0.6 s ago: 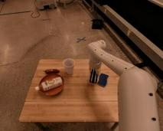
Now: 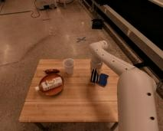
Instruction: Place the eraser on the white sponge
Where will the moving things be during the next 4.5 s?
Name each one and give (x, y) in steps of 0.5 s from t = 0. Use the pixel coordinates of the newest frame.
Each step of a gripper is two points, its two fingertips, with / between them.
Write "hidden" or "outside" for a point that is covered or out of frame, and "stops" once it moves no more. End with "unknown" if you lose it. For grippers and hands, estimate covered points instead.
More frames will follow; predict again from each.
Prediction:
black eraser with white stripes: (95, 75) (97, 76) (99, 76) (100, 77) (102, 77) stops
robot's right gripper: (96, 74)/(90, 72) (95, 73)/(94, 72) (100, 72)/(99, 72) (103, 74)/(102, 73) (104, 76)/(97, 73) (105, 76)/(98, 73) (105, 77)/(98, 73) (106, 77)/(97, 73) (108, 77)/(94, 71) (111, 75)/(97, 69)

